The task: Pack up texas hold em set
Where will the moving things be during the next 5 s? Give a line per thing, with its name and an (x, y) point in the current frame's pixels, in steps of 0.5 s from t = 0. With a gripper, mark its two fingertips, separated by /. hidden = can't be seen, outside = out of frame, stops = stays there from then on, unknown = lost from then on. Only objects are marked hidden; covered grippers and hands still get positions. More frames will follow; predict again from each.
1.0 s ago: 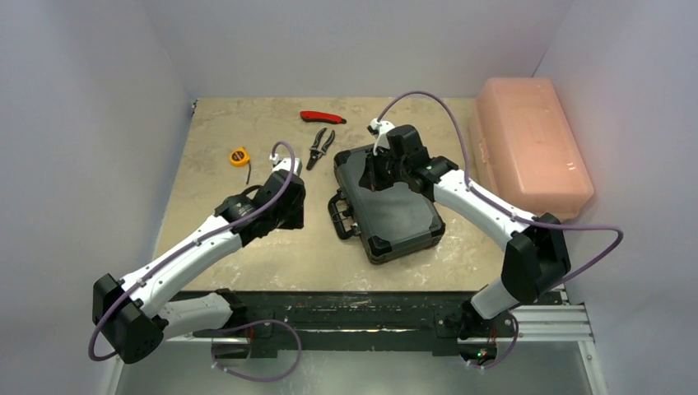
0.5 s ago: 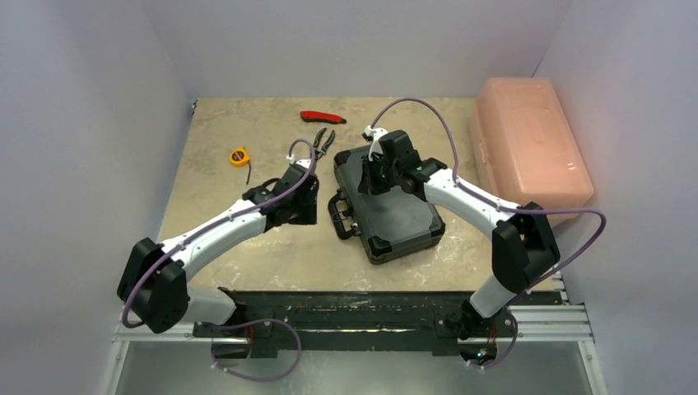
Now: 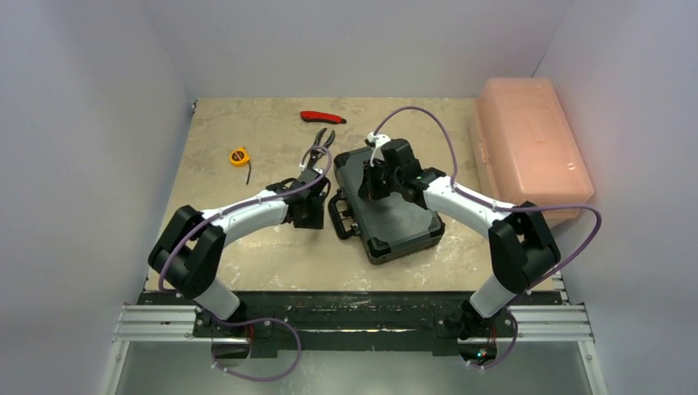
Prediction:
robot's left gripper: (314, 226)/(321, 227) (321, 224)/(328, 224) (325, 223)/(331, 223) (330, 213)/(337, 213) (336, 211)/(342, 211) (338, 214)/(343, 214) (344, 207)/(349, 207) (345, 207)/(349, 207) (346, 207)/(348, 207) (344, 209)/(346, 209) (330, 220)/(335, 219)

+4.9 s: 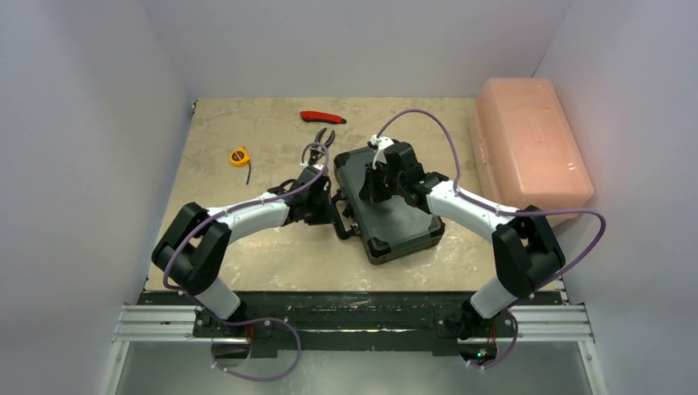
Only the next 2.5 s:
robot's left gripper: (330, 221)/(334, 220) (335, 212)/(339, 212) (344, 214)/(344, 214) (342, 213)/(342, 213) (314, 192)/(333, 192) (265, 190)/(299, 192)
robot's right gripper: (360, 195)/(360, 195) (360, 196)/(360, 196) (360, 196)/(360, 196) (361, 197)/(361, 197) (354, 197)/(380, 189) (360, 169)/(387, 159)

